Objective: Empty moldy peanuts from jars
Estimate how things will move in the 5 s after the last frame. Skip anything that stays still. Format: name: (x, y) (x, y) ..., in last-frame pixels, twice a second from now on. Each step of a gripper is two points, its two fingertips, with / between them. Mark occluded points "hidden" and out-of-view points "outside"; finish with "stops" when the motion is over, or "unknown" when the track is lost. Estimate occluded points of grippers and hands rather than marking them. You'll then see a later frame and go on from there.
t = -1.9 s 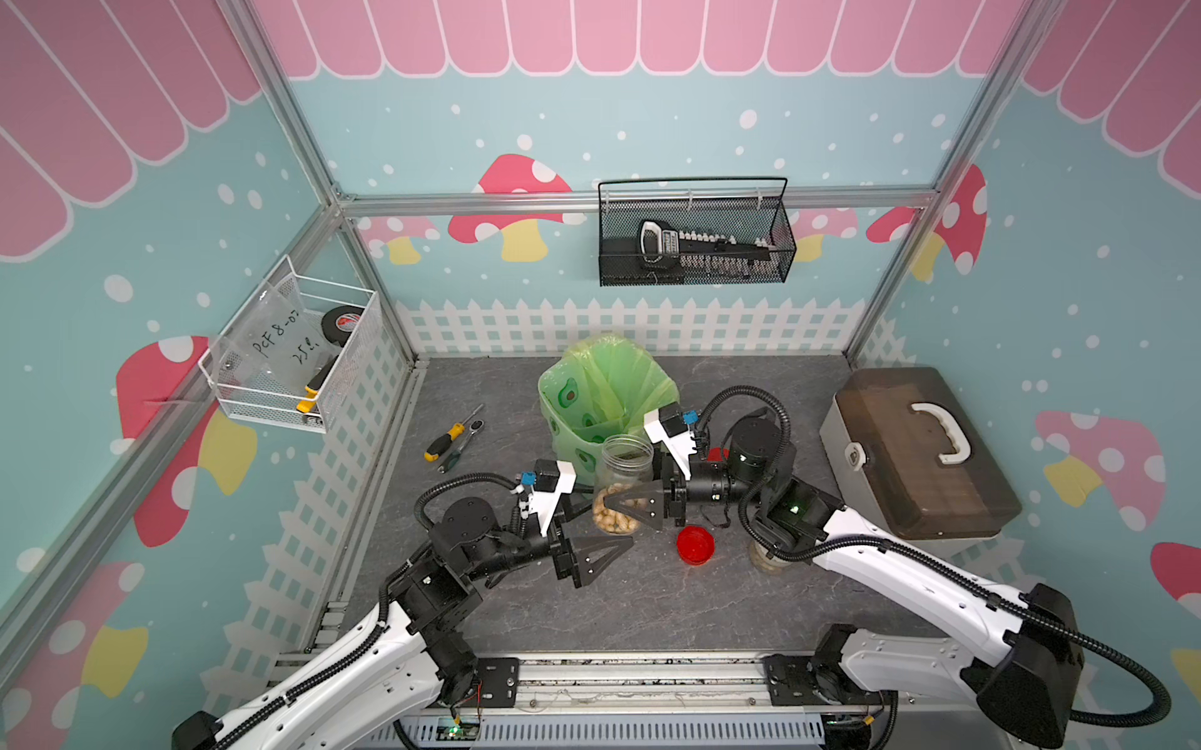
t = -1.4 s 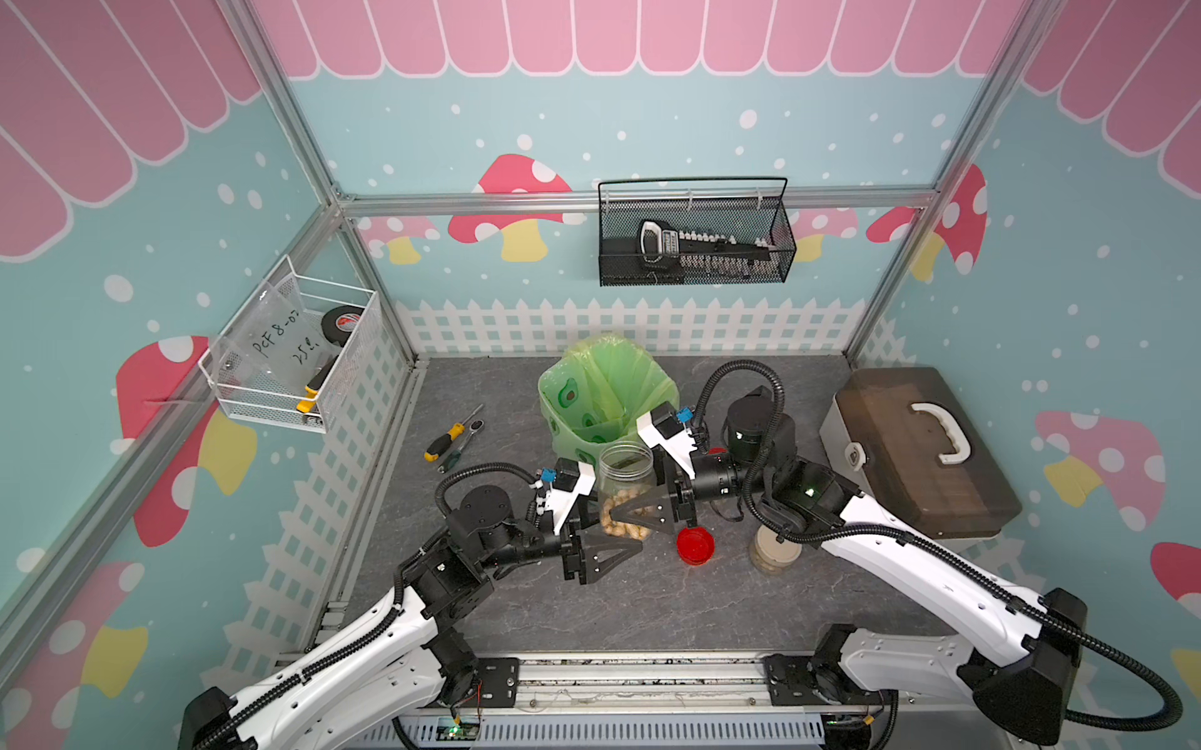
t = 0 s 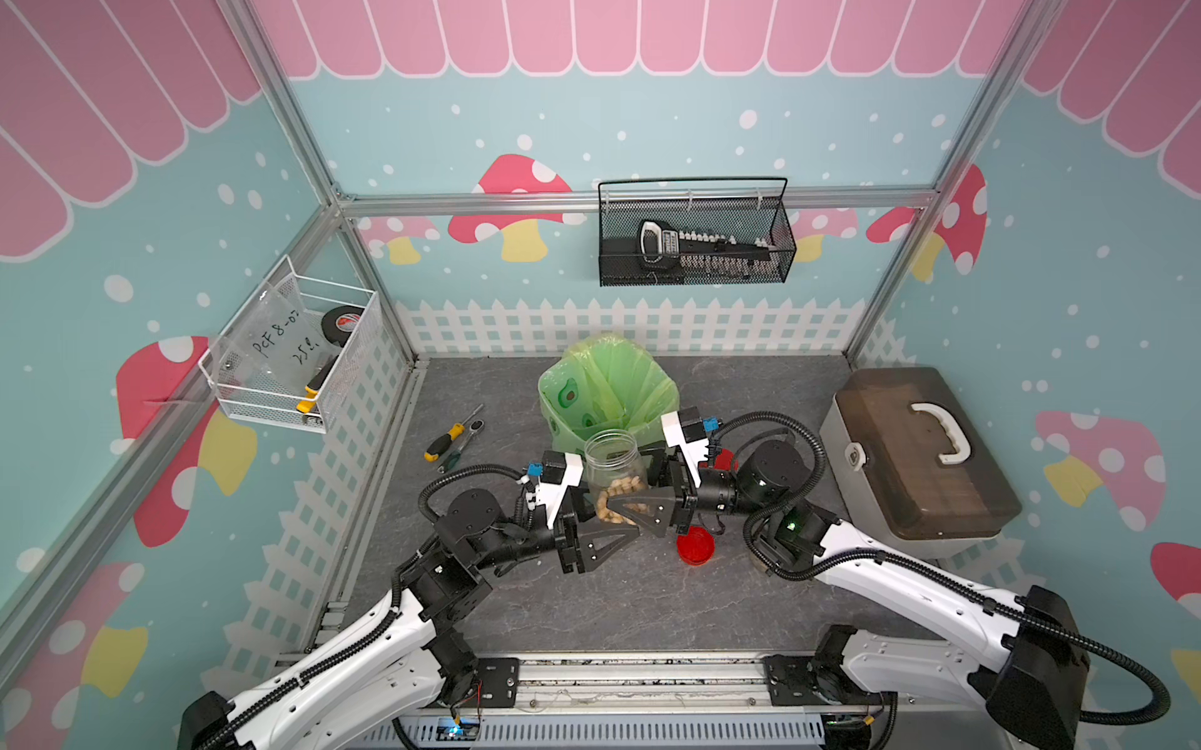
open clear jar: (616, 478) (620, 481) (641, 467) (659, 417) (646, 373) (641, 369) (639, 373) (638, 377) (638, 372) stops
robot's left gripper: (627, 497)/(637, 530) (625, 497)/(636, 532) (607, 492)/(630, 537) (578, 484)/(617, 514) (546, 483)/(591, 506) stops
robot's right gripper: (608, 501)/(607, 464) (600, 507)/(600, 478) (616, 493)/(624, 464) (643, 437)/(662, 413) (631, 393)/(655, 372) (642, 390)/(663, 364) (641, 395)/(649, 363) (642, 390)/(638, 359) (634, 381)/(624, 352) (640, 366)/(629, 337) (643, 371)/(633, 342)

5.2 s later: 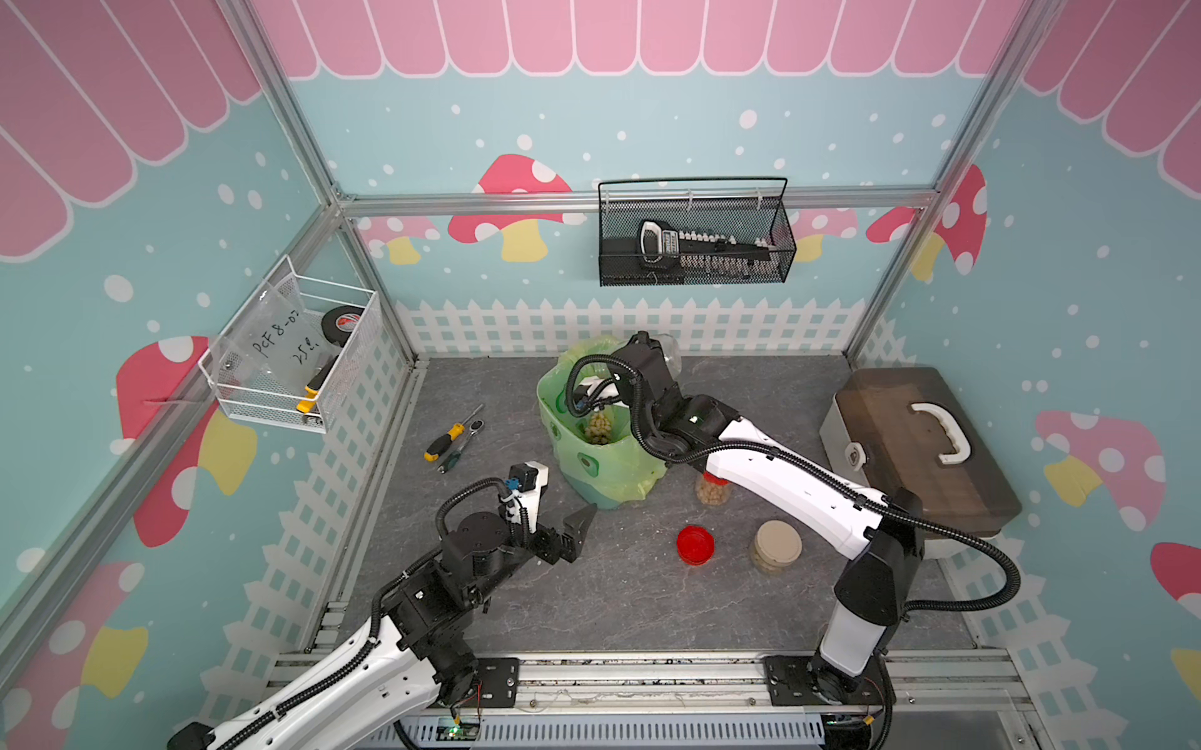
open clear jar: (649, 367) (655, 367) (654, 367) (651, 368) (647, 369) (643, 369) (640, 372) (641, 374) (658, 372) (676, 369) (673, 370)
robot's right gripper: (649, 369)/(641, 339) (654, 370)/(646, 339) (653, 374)/(644, 344) (644, 385)/(634, 356) (647, 382)/(637, 352) (643, 375)/(630, 347) (643, 382)/(625, 356) (640, 380)/(624, 353) (650, 374)/(641, 344) (658, 373)/(664, 338) (659, 381)/(676, 347)

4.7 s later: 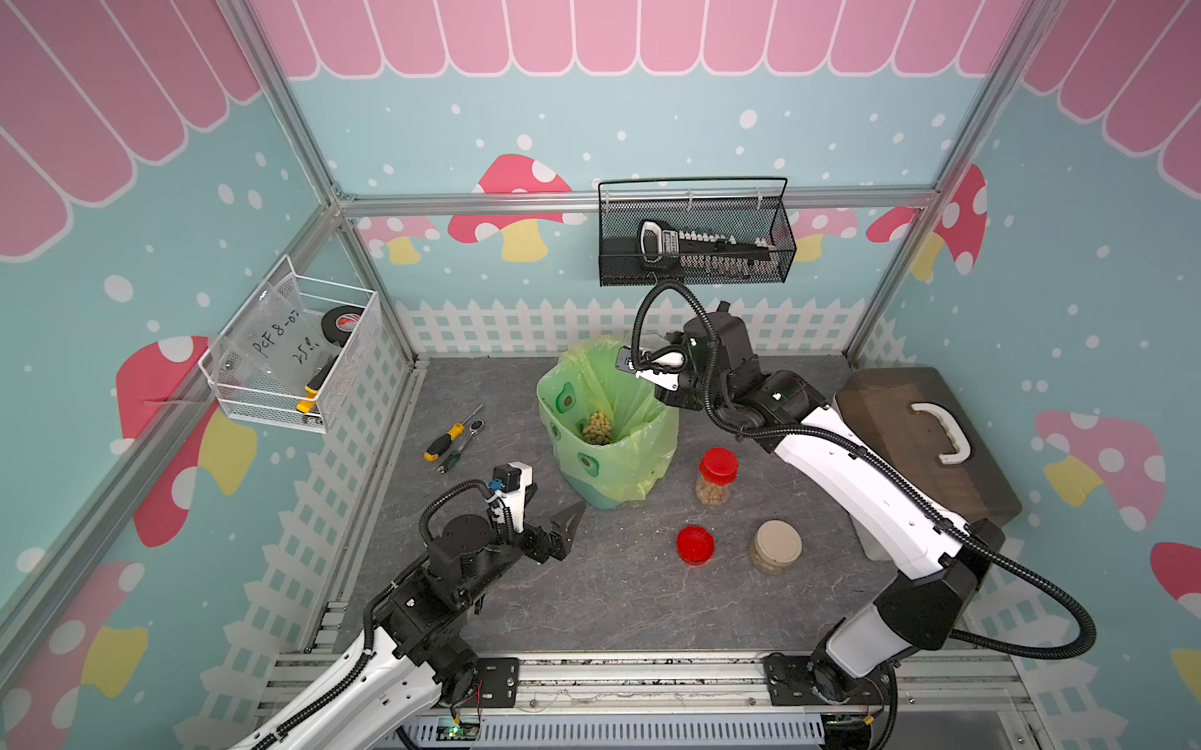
open clear jar: (676, 367) (672, 371) (687, 436) (680, 481) (657, 512) (640, 519) (636, 519) (616, 507) (560, 483) (496, 454) (484, 439)
robot's left gripper: (538, 486)/(582, 505) (537, 486)/(582, 505) (537, 485)/(581, 504) (561, 481)/(596, 505) (620, 479)/(633, 514) (640, 492)/(652, 531) (641, 499)/(650, 527) (621, 488)/(636, 514) (558, 467)/(588, 480) (466, 450)/(501, 443) (473, 439)/(504, 431)
robot's right gripper: (659, 375)/(670, 340) (659, 390)/(679, 357) (664, 450)/(682, 421) (660, 504)/(673, 478) (644, 546)/(642, 513) (631, 546)/(627, 514) (628, 549)/(622, 518) (645, 548)/(652, 491) (660, 482)/(703, 451) (683, 500)/(727, 472) (684, 495)/(728, 469)

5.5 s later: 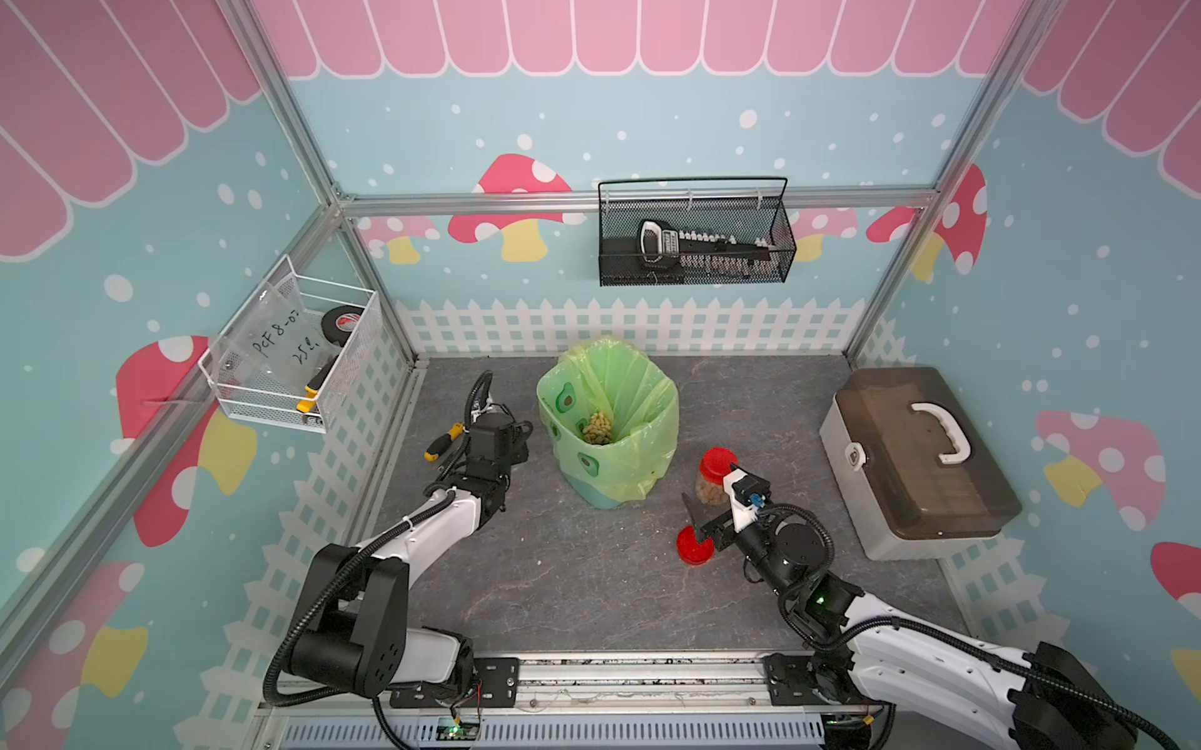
open clear jar: (499, 433) (502, 450) (505, 467) stops
robot's left gripper: (484, 433)/(514, 426) (499, 469)/(530, 462) (478, 468)/(507, 455) (479, 460)/(515, 444) (479, 462)/(522, 446) (481, 448)/(530, 431) (528, 443)/(577, 442) (598, 480)/(639, 501) (613, 483)/(647, 508) stops
robot's right gripper: (684, 495)/(728, 469) (685, 494)/(730, 468) (685, 495)/(730, 469) (686, 495)/(730, 468) (686, 496)/(731, 469) (686, 496)/(731, 469) (699, 453)/(749, 437) (701, 468)/(748, 446) (694, 488)/(737, 466) (697, 493)/(740, 476) (695, 482)/(735, 468)

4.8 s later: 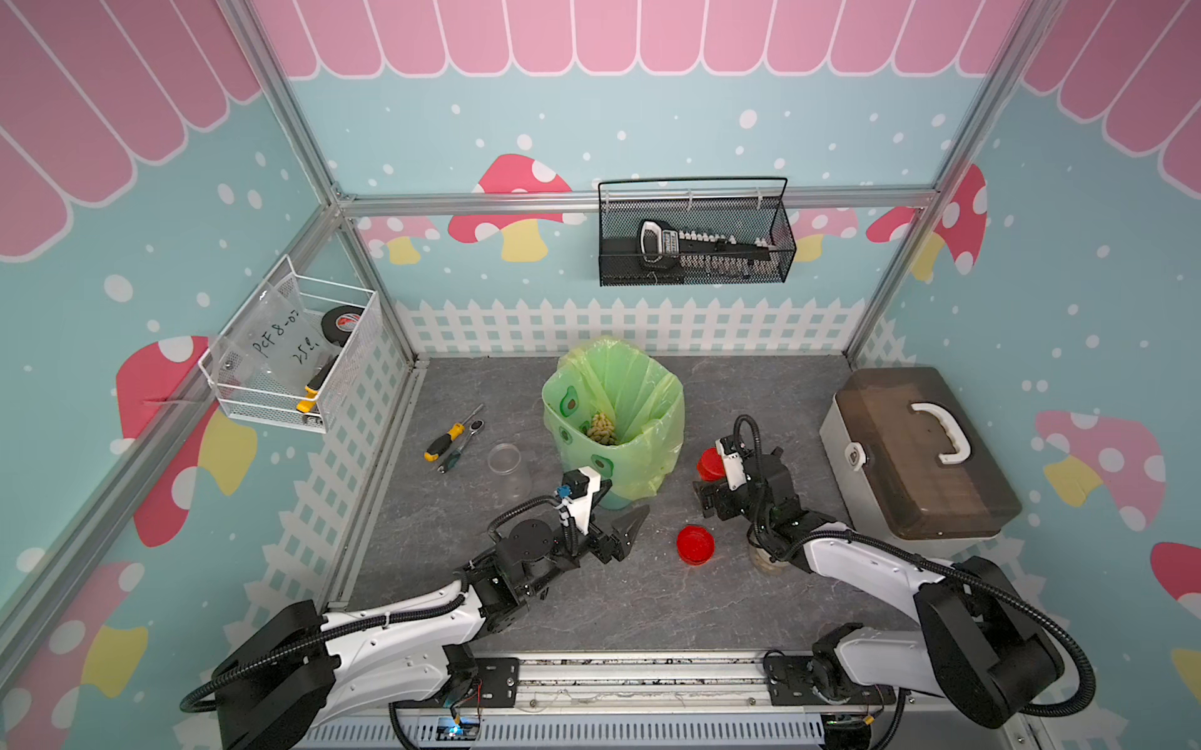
peanut jar with red lid: (711, 476) (711, 476) (711, 467) (702, 465) (681, 484) (659, 495) (662, 493) (657, 491) (637, 480) (626, 478) (621, 476)
robot's left gripper: (613, 484)/(647, 509) (614, 485)/(648, 511) (617, 486)/(651, 514) (640, 475)/(675, 513) (663, 486)/(688, 532) (667, 503)/(682, 532) (657, 497)/(675, 535) (659, 504)/(671, 530) (638, 487)/(655, 511) (622, 485)/(643, 505) (620, 484)/(640, 504)
robot's right gripper: (694, 484)/(737, 469) (694, 477)/(722, 467) (695, 469)/(722, 457) (686, 472)/(704, 451) (674, 500)/(678, 471) (653, 517)/(656, 485) (654, 516)/(656, 482) (652, 514)/(654, 479) (657, 516)/(665, 474) (632, 474)/(654, 442) (604, 454)/(628, 430)

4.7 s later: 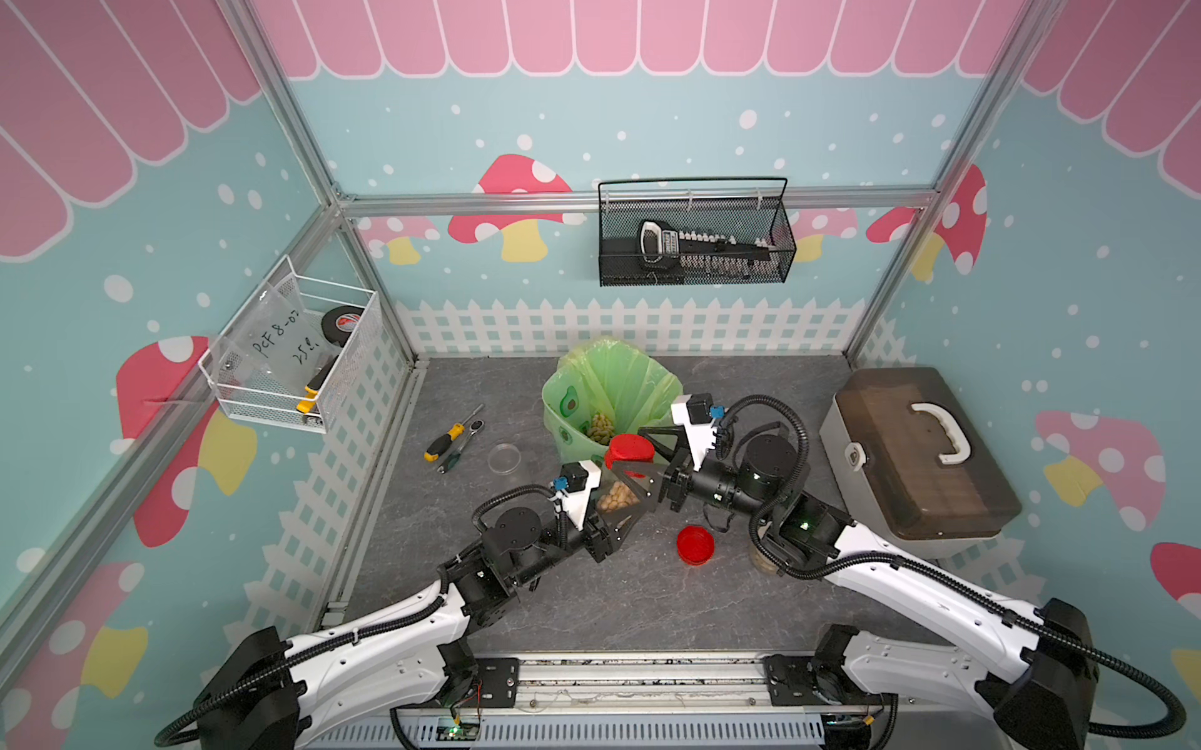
peanut jar with red lid: (623, 478) (620, 475) (629, 453) (638, 455) (629, 451) (616, 443) (605, 437) stops
robot's left gripper: (622, 484)/(643, 504) (619, 484)/(640, 505) (629, 462)/(647, 487) (643, 466)/(656, 498) (635, 466)/(652, 494) (617, 450)/(639, 472) (601, 446)/(626, 462) stops
robot's right gripper: (614, 464)/(638, 435) (605, 452)/(623, 433) (612, 432)/(620, 405) (625, 450)/(611, 404) (619, 455)/(621, 412) (631, 458)/(647, 417) (619, 451)/(645, 416) (604, 438)/(636, 407) (594, 418)/(632, 390) (587, 421)/(626, 394) (580, 418)/(618, 393)

